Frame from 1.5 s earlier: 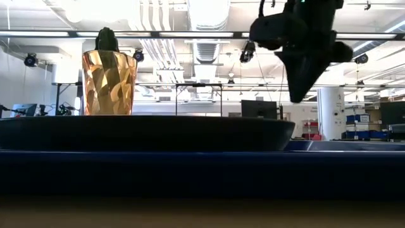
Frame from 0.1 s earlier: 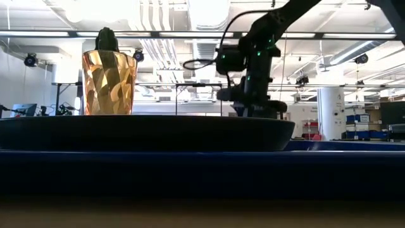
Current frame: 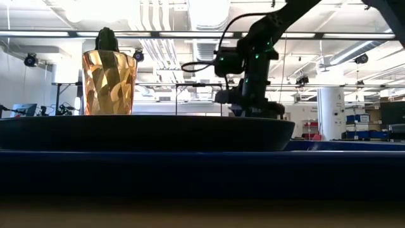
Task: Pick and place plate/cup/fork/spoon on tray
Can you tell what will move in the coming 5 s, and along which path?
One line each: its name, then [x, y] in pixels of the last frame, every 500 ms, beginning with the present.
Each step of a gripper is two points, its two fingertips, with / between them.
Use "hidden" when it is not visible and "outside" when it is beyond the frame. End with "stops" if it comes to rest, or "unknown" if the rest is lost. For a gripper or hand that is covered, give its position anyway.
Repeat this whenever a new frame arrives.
metal fork with reddish handle: hidden hidden hidden hidden hidden [252, 103] [264, 84] [299, 82] [336, 108] [336, 129] [332, 136]
robot's right gripper: [239, 132]/[248, 133] [227, 131]/[235, 133] [239, 127]/[248, 127] [238, 139]/[248, 138] [240, 145]/[247, 144] [246, 132]/[246, 132] [252, 68]/[252, 68] [290, 83]/[290, 83] [317, 110]/[317, 110] [319, 131]/[319, 131] [320, 136]/[321, 136]

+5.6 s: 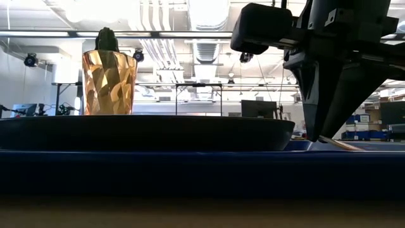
metal fork with reddish handle: [327, 138] [329, 153] stops
robot's right gripper: [314, 139]/[317, 139] [313, 138]/[317, 139] [316, 134]/[319, 134] [303, 79]/[305, 79] [300, 106]/[307, 105] [294, 121]/[302, 121] [287, 134]/[295, 134] [294, 138]/[301, 137] [296, 149]/[304, 147] [298, 150]/[298, 150] [289, 114]/[289, 114]

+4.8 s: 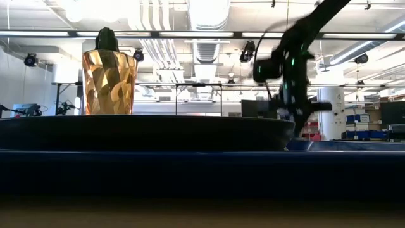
metal spoon with reddish handle: [300, 137] [293, 95] [324, 112] [349, 135] [347, 143] [345, 152] [344, 154] stops
robot's right gripper: [291, 136]/[291, 136] [286, 88]/[286, 88] [318, 100]/[318, 100] [336, 137]/[336, 137] [353, 146]/[353, 146] [353, 160]/[353, 160] [353, 166]/[353, 167] [353, 167]/[353, 167] [349, 160]/[355, 162] [337, 150]/[353, 154] [294, 87]/[302, 90]

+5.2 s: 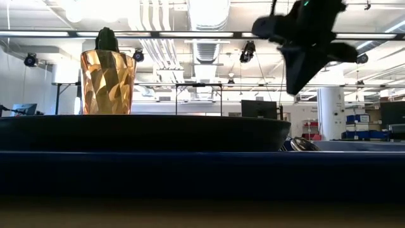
metal spoon with reddish handle: [340, 154] [341, 154] [342, 153] [339, 151] [334, 148] hidden hidden hidden hidden hidden hidden
blue tray: [202, 170] [202, 169] [202, 169] [202, 166] [202, 162] [206, 160] stops
dark round plate: [138, 134] [143, 134] [147, 134] [171, 135] [191, 136] [218, 136] stops
faceted amber cup: [108, 98] [110, 98] [113, 98] [121, 99] [130, 101] [148, 102] stops
robot's right gripper: [289, 91]/[290, 91] [264, 132]/[265, 132] [286, 155]/[286, 155] [288, 155]/[288, 155] [285, 153]/[285, 153] [295, 153]/[295, 153] [293, 149]/[293, 149] [249, 95]/[249, 95] [211, 1]/[211, 1] outside outside

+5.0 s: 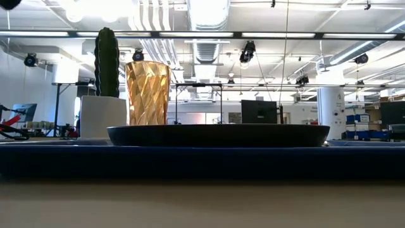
robot's left gripper: outside outside outside outside outside outside [59, 2]/[59, 1] [68, 22]/[67, 22] [67, 30]/[66, 30] [67, 34]/[66, 33] [67, 37]/[66, 36]
robot's right gripper: outside outside outside outside outside outside [324, 55]/[324, 55] [326, 58]/[326, 58] [326, 58]/[326, 58] [323, 64]/[323, 64] [322, 66]/[322, 66]

